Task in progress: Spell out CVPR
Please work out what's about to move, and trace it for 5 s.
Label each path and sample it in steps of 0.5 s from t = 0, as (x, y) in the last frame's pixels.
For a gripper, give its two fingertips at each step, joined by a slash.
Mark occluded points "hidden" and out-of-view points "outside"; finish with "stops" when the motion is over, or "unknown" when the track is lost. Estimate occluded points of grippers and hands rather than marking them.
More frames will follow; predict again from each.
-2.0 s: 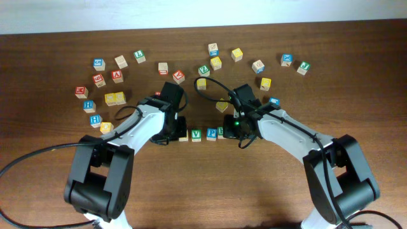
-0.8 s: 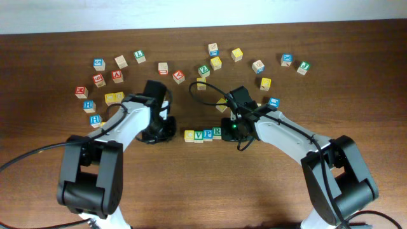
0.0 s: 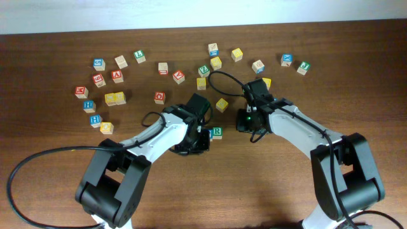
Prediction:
robot's left gripper: (200, 152)/(200, 152) (200, 145)/(200, 145) (207, 145)/(207, 145) (208, 143)/(208, 143) (208, 143)/(208, 143) (188, 128)/(188, 128) (169, 136)/(169, 136) (178, 136)/(178, 136) (177, 136)/(177, 136) (178, 134)/(178, 134) (172, 136)/(172, 136)
robot's right gripper: (241, 125)/(248, 126) (241, 126)/(248, 127) (241, 126)/(248, 127) (229, 120)/(231, 120) (217, 126)/(217, 126) (235, 136)/(236, 136) (224, 133)/(225, 133) (220, 129)/(221, 129) (222, 133)/(223, 133) (220, 133)/(220, 133) (219, 134)/(221, 134)

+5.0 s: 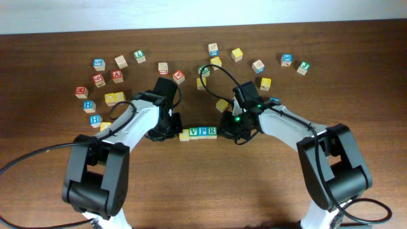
robot's left gripper: (172, 136)/(172, 136) (176, 154)/(176, 154) (182, 147)/(182, 147) (182, 146)/(182, 146) (180, 150)/(180, 150) (160, 136)/(160, 136) (172, 135)/(172, 135) (176, 134)/(176, 134) (170, 135)/(170, 135) (176, 136)/(176, 136) (172, 136)/(172, 136)
robot's right gripper: (219, 134)/(221, 134) (232, 128)/(235, 130) (232, 128)/(235, 129) (232, 128)/(235, 129) (232, 128)/(235, 129) (223, 132)/(223, 132) (218, 132)/(218, 132) stops

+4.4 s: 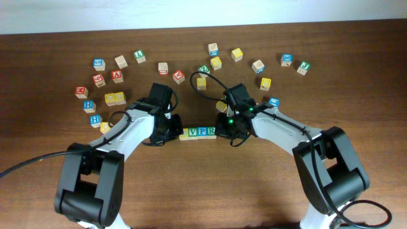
robot's left gripper: (176, 136)/(176, 136) (173, 136)/(173, 136) (175, 134)/(175, 134) (166, 133)/(166, 133) (113, 130)/(138, 119) (102, 125)/(134, 110) (102, 125)/(133, 110) (102, 125)/(134, 110) (102, 125)/(134, 110) (102, 125)/(134, 110) (102, 134)/(134, 118)
robot's right gripper: (218, 133)/(218, 133) (217, 133)/(220, 134) (217, 132)/(220, 133) (226, 134)/(232, 136) (261, 128)/(289, 134) (264, 148)/(297, 154) (263, 131)/(296, 127) (287, 136)/(319, 134) (275, 141)/(307, 135) stops

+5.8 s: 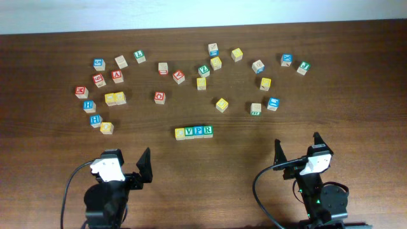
robot's left gripper: (114, 154)/(145, 151) (100, 147)/(135, 144) stops

